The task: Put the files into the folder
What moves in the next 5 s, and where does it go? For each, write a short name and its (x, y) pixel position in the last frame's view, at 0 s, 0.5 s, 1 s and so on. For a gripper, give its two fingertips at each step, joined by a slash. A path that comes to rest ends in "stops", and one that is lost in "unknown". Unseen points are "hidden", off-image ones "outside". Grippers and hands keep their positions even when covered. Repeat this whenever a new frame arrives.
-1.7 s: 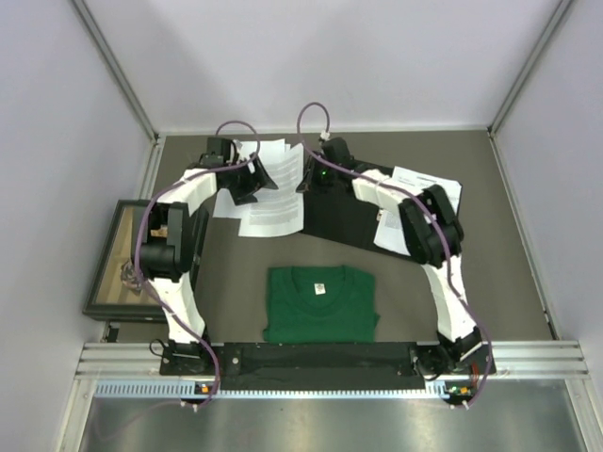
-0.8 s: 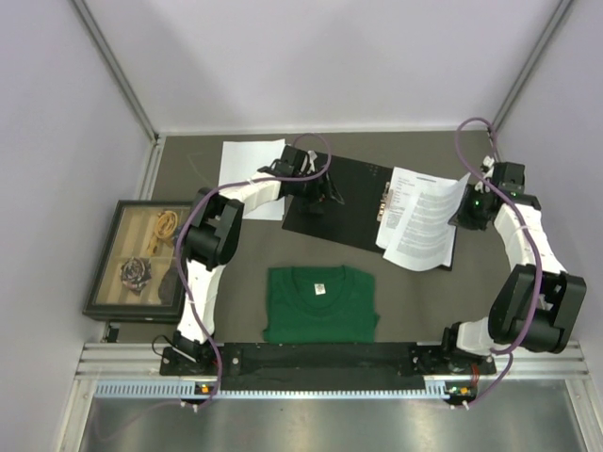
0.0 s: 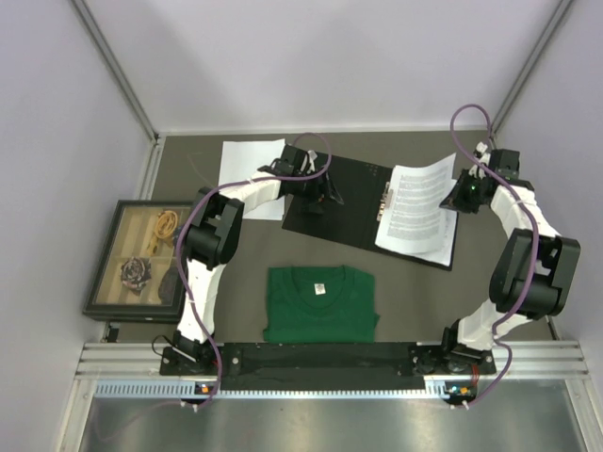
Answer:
blank white paper sheet: (251, 180) (251, 180) (251, 180) (251, 180) (251, 180) (250, 180) (249, 179) (248, 178) (247, 178) (276, 181) (365, 195)
robot's left gripper: (323, 211)/(341, 203) (323, 211)/(342, 202) (312, 198)/(331, 189) (243, 187)/(257, 172) (244, 202)/(257, 187) (245, 206)/(258, 191) (245, 206)/(258, 191) (245, 206)/(258, 191) (245, 206)/(258, 191) (240, 175)/(257, 161) (296, 176)/(315, 166)
robot's right gripper: (443, 205)/(443, 205) (439, 209)/(439, 209) (455, 203)/(472, 210) (351, 163)/(368, 166) (277, 184)/(290, 187) (272, 174)/(285, 179) (270, 168)/(282, 173) (270, 171)/(280, 176) (274, 180)/(275, 181) (273, 165)/(273, 165) (390, 164)/(390, 164)

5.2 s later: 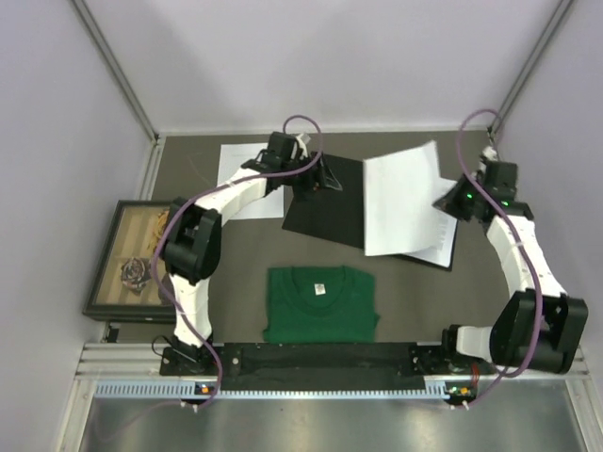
blank white paper sheet: (402, 201) (424, 216) (431, 219) (430, 220) (427, 223) (428, 224) (429, 223) (429, 222) (427, 221) (425, 218) (420, 216)
robot's left gripper: (320, 195)/(339, 186) (332, 212)/(350, 203) (331, 216)/(349, 207) stops
robot's right gripper: (436, 203)/(436, 203) (460, 220)/(460, 220) (441, 211)/(441, 211) (447, 215)/(449, 215) (451, 232)/(463, 239) (457, 245)/(465, 251) (460, 229)/(460, 229) (466, 234)/(474, 242) (462, 216)/(468, 224) (464, 216)/(464, 216) (461, 207)/(461, 207)

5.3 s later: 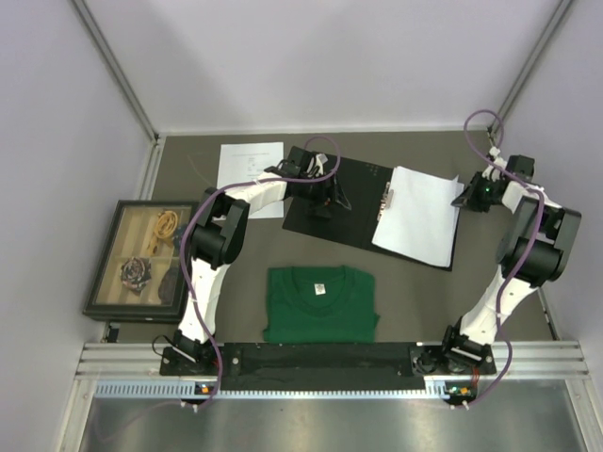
lightly printed paper sheet: (251, 181) (251, 181) (251, 181) (251, 181) (251, 181) (250, 181) (249, 180) (250, 181) (269, 170) (355, 160) (431, 210)
robot's left gripper: (331, 216)/(349, 208) (331, 216)/(349, 208) (317, 209)/(337, 200) (247, 188)/(264, 172) (246, 208)/(258, 191) (249, 208)/(258, 190) (249, 208)/(258, 190) (249, 208)/(259, 190) (246, 205)/(260, 188) (288, 195)/(306, 184) (315, 215)/(332, 204)
robot's right gripper: (454, 204)/(454, 204) (450, 201)/(450, 201) (463, 200)/(474, 205) (380, 159)/(395, 161) (276, 186)/(289, 187) (274, 193)/(287, 195) (262, 194)/(274, 198) (263, 186)/(271, 190) (271, 187)/(271, 187) (404, 167)/(404, 167) (455, 223)/(455, 223)

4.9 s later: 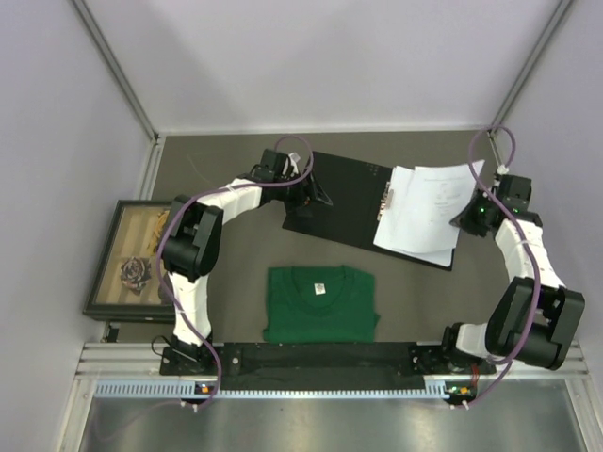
lightly printed paper sheet: (434, 208) (421, 215) (417, 207) (416, 207) (417, 210) (417, 214) (417, 216) stops
robot's left gripper: (312, 214)/(330, 203) (323, 219)/(340, 208) (324, 219)/(341, 210) (323, 220)/(341, 210) (324, 220)/(341, 211) (323, 221)/(341, 211) (323, 221)/(341, 212) (324, 226)/(342, 218) (325, 224)/(343, 217) (321, 228)/(341, 221) (315, 236)/(334, 228)
robot's right gripper: (452, 222)/(452, 222) (447, 226)/(447, 226) (440, 215)/(440, 215) (436, 218)/(436, 218) (433, 220)/(433, 220) (452, 209)/(477, 218) (422, 199)/(451, 208) (376, 178)/(395, 184) (373, 174)/(385, 180) (368, 180)/(376, 186) (366, 188)/(376, 194)

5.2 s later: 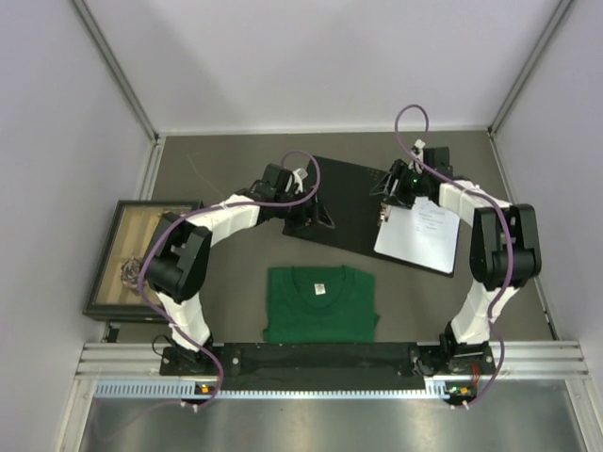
robot's left gripper: (313, 233)/(333, 226) (332, 221)/(351, 215) (338, 223)/(357, 218) (334, 220)/(353, 215) (337, 222)/(357, 217) (339, 221)/(359, 217) stops
robot's right gripper: (372, 193)/(384, 201) (379, 201)/(389, 211) (379, 198)/(384, 205) (379, 202)/(382, 208) (380, 202)/(382, 207) (381, 203)/(383, 207) (381, 205)/(382, 206) (381, 191)/(383, 198) (379, 190)/(383, 201) (380, 199)/(383, 209) (384, 156)/(398, 172)

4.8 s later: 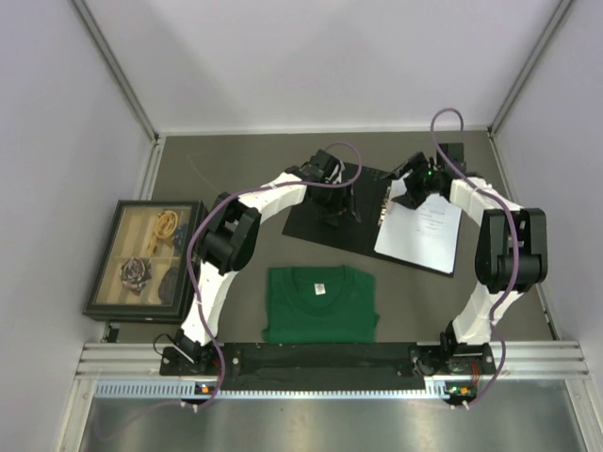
robot's right gripper: (383, 178)/(392, 198) (377, 169)/(393, 181) (374, 174)/(388, 184) (373, 174)/(387, 184) (381, 175)/(396, 186) (377, 176)/(390, 187) (374, 173)/(385, 184) (368, 178)/(379, 190) (371, 184)/(382, 197) (379, 196)/(383, 207) (381, 194)/(384, 205)

